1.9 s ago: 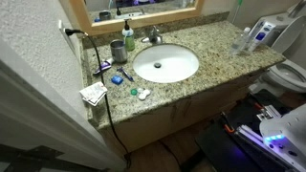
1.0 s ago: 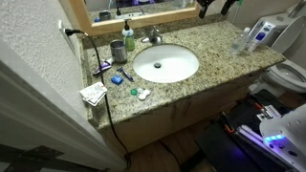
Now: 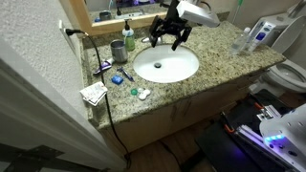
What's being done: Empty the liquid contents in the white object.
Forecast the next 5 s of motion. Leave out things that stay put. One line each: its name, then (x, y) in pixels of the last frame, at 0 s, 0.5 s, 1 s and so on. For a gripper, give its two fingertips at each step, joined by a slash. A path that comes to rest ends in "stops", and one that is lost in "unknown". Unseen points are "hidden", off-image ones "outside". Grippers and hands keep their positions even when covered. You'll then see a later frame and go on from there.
gripper: (172, 48)/(154, 46) (169, 54)/(150, 50) (151, 78)/(132, 72) (152, 85)/(134, 78) (153, 88)/(135, 81) (157, 96)/(138, 90) (157, 96)/(139, 90) (158, 99)/(140, 94) (158, 99)/(140, 93) (157, 101)/(140, 95) (155, 101)/(138, 96)

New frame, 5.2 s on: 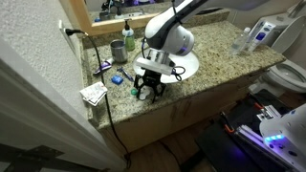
white contact lens case: (144, 95) (146, 95) (147, 94) (151, 93) stops
gripper: (153, 102)/(139, 97) (153, 102)/(141, 97) (151, 101)/(143, 98) (147, 99)/(146, 99) (150, 101)/(142, 98) (163, 106)/(140, 101) (158, 98)/(138, 90) (155, 96)/(138, 85) (158, 95)/(146, 83) (160, 99)/(150, 86) (157, 97)/(149, 84)

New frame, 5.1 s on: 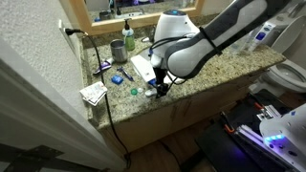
white contact lens case: (152, 93) (152, 93) (152, 92) (152, 92) (157, 84) (158, 55) (160, 21) (160, 3) (159, 23) (171, 53) (175, 54)
gripper: (157, 97)/(149, 84) (156, 96)/(150, 86) (154, 95)/(149, 89) (153, 94)/(149, 89) (158, 88)/(155, 83) (161, 64)/(160, 58) (160, 23)/(160, 17) outside (153, 27)/(155, 19) (176, 66)/(176, 58) (173, 64)/(173, 56)

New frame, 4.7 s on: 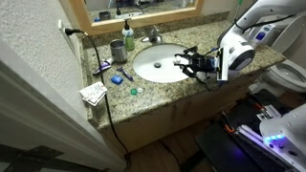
white contact lens case: (177, 60) (173, 49) (183, 31) (193, 14) (194, 15) (186, 22) (170, 35) (159, 53) (154, 71) (152, 86) (151, 93)
gripper: (176, 66)/(176, 58) (171, 56)/(172, 48) (178, 32)/(178, 25) (191, 20)/(190, 13) (197, 14)/(196, 9) (190, 22)/(189, 18) (164, 44)/(164, 40) (160, 51)/(161, 48) (151, 82)/(151, 80) (152, 89)/(153, 86) (149, 98)/(151, 94)

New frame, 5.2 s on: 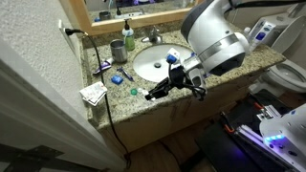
white contact lens case: (149, 96) (162, 114) (170, 121) (183, 126) (188, 123) hidden hidden hidden (179, 131) (166, 119) (162, 106)
gripper: (148, 99)/(150, 95) (162, 117)/(163, 112) (169, 123)/(169, 117) (182, 132)/(181, 125) (195, 124)/(194, 118) (198, 127)/(196, 121) (194, 124)/(191, 118) (189, 133)/(184, 127) (182, 133)/(177, 127) (165, 127)/(159, 120) (165, 112)/(161, 104)

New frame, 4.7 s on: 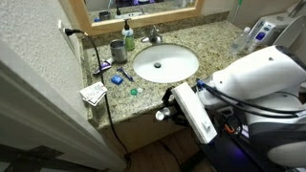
white contact lens case: (163, 114) (161, 102) (160, 85) (159, 69) (161, 75) (164, 82) (166, 87) (166, 88) (166, 87) (167, 88) (166, 92)
gripper: (164, 117)/(160, 109) (163, 107)/(160, 99) (159, 77)/(157, 68) (160, 73)/(158, 65) (161, 78)/(159, 71) (168, 85)/(166, 78) (168, 91)/(166, 85) (167, 91)/(165, 85) (167, 90)/(166, 85) (168, 92)/(167, 86) (168, 96)/(166, 90)

